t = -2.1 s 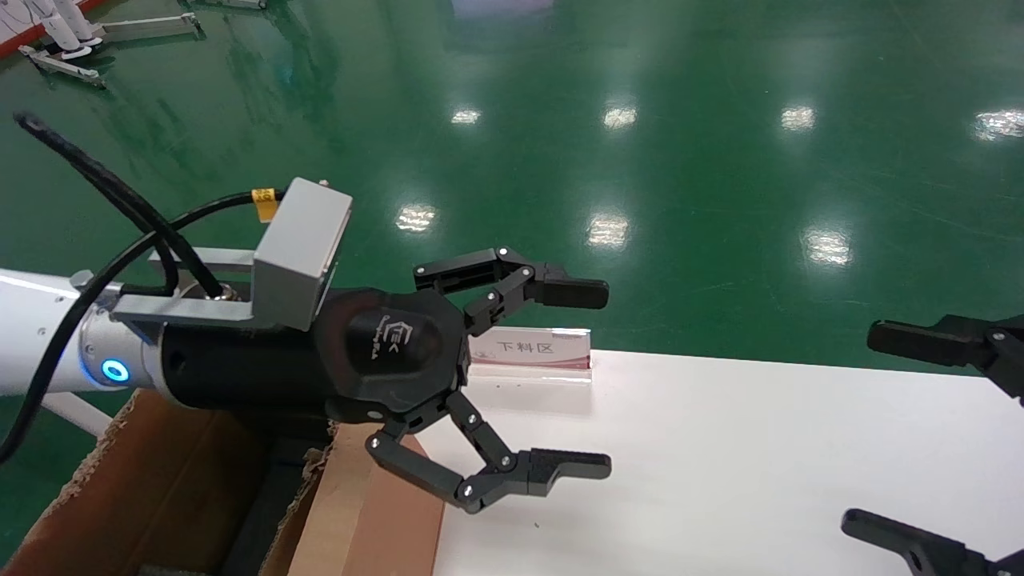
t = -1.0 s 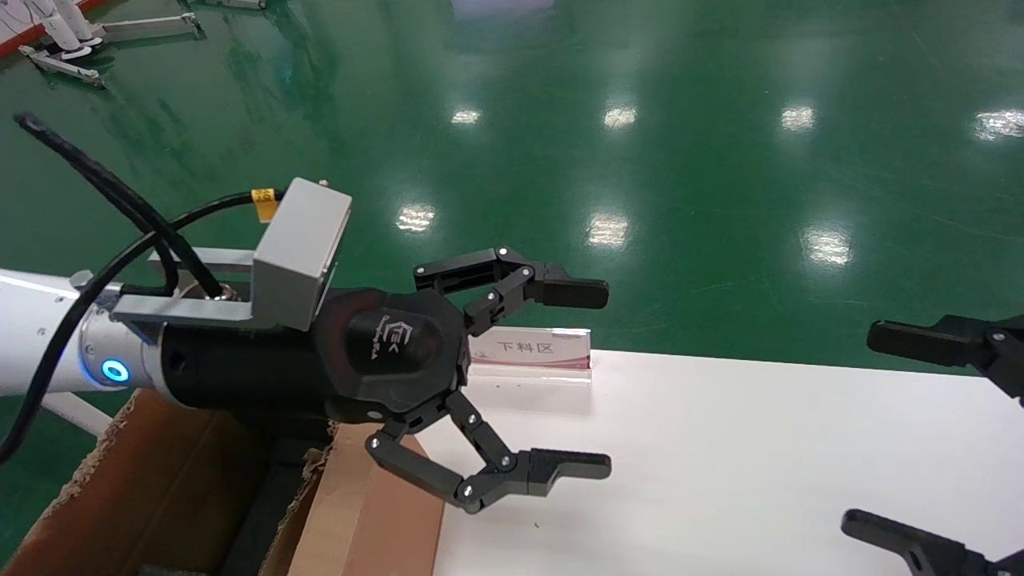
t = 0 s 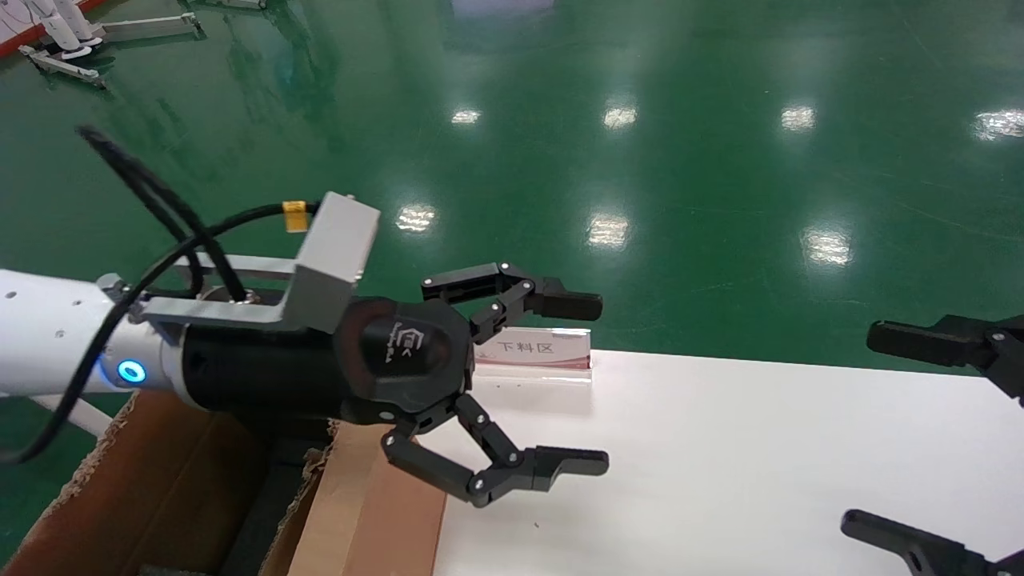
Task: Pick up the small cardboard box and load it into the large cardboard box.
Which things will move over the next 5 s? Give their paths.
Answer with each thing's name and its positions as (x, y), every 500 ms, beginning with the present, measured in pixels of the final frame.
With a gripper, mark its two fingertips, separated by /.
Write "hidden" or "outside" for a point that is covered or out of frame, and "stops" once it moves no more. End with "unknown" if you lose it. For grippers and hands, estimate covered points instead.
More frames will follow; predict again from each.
robot's left gripper: (605, 479)/(609, 342) (570, 493)/(570, 392) (491, 473)/(483, 400) (450, 423)/(421, 365) (398, 428)/(355, 378) (363, 473)/(312, 427) (377, 503)/(325, 460) (379, 529)/(328, 484) (373, 535)/(325, 488) stops

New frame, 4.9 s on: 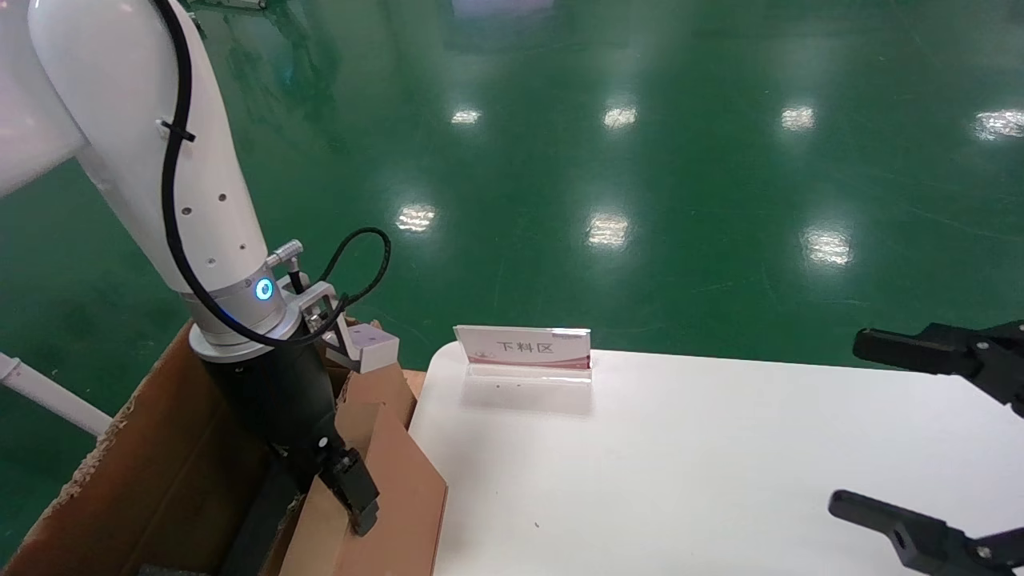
small cardboard box: (365, 507) (357, 510) (397, 437) (338, 357) (254, 276) (173, 236) (104, 362) (89, 440) (98, 484) (109, 483) (116, 459)
robot's left gripper: (371, 535)/(326, 491) (366, 531)/(335, 501) (398, 456)/(376, 437) (424, 264)/(406, 252) (311, 178)/(289, 166) (180, 241)/(152, 230) (102, 363)/(72, 353) (66, 451)/(37, 441) (80, 504)/(55, 494) (94, 499)/(71, 490) (114, 461)/(92, 452)
robot's right gripper: (972, 536)/(986, 371) (953, 505)/(965, 385) (938, 462)/(944, 412) (936, 440)/(937, 431) (936, 439)/(937, 432) (936, 449)/(940, 423) (946, 490)/(957, 393) (968, 529)/(982, 374) (977, 542)/(991, 368) stops

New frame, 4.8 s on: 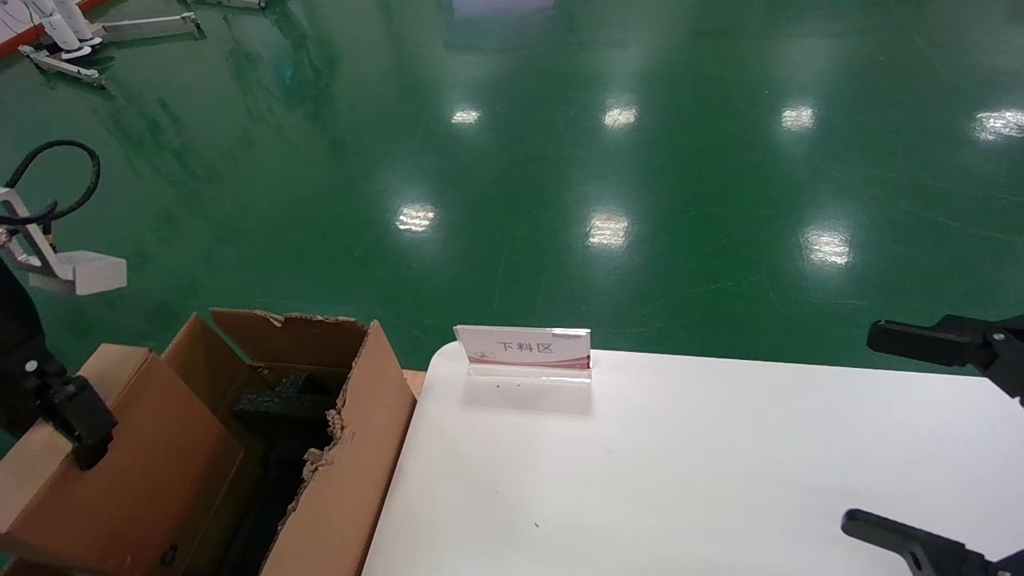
small cardboard box: (115, 466) (118, 450) (115, 451) (115, 450) (118, 447) (135, 451) (150, 461) (156, 477) (157, 487) (173, 490) (190, 501)
robot's left gripper: (106, 476)/(83, 467) (123, 453)/(101, 444) (119, 455)/(96, 447) (118, 454)/(95, 446) (133, 450)/(110, 442) (144, 449)/(122, 441) (157, 464)/(136, 456) (157, 488)/(136, 480) (153, 499)/(133, 491) (154, 501)/(130, 492) (201, 471)/(161, 452)

